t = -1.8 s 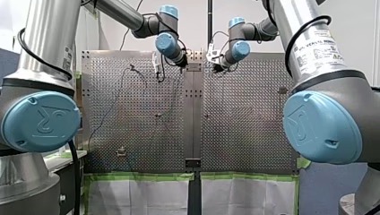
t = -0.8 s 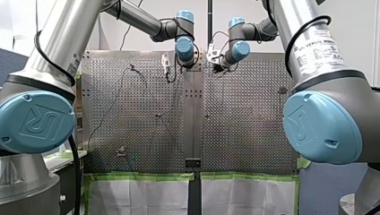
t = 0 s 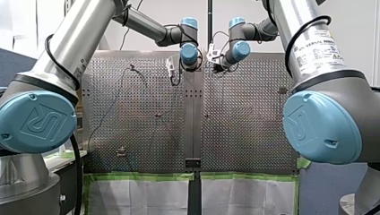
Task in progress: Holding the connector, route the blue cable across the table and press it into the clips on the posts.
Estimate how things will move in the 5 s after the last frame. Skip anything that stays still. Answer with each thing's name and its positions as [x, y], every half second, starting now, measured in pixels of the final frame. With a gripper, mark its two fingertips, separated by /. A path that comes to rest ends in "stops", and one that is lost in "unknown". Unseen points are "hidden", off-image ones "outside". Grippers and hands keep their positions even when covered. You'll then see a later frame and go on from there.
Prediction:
left gripper: [189, 72]/[195, 71] [191, 78]/[197, 77] [193, 81]/[198, 80] [193, 81]/[199, 81] [191, 80]/[195, 80] [190, 79]/[195, 79] [191, 79]/[194, 78] [191, 78]/[194, 77] [190, 88]/[193, 88] [189, 97]/[192, 97] [189, 97]/[192, 97]
right gripper: [212, 72]/[216, 74] [212, 72]/[216, 74] [212, 72]/[216, 74] [213, 73]/[216, 74] [213, 73]/[216, 75] [213, 74]/[217, 76] [214, 76]/[218, 78] [216, 78]/[218, 80] [218, 87]/[221, 89] [220, 95]/[223, 97] [219, 96]/[222, 98]

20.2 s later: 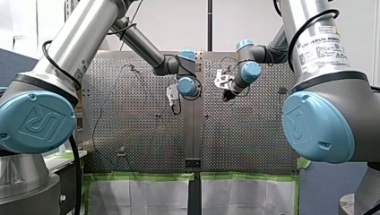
blue cable: [118, 113] [119, 113] [121, 112] [126, 111] [128, 110] [131, 110] [134, 109] stops
left gripper: [189, 97]/[192, 97] [188, 97]/[190, 97] [185, 99]/[188, 99] [180, 103]/[182, 103] [177, 106]/[180, 106] stops

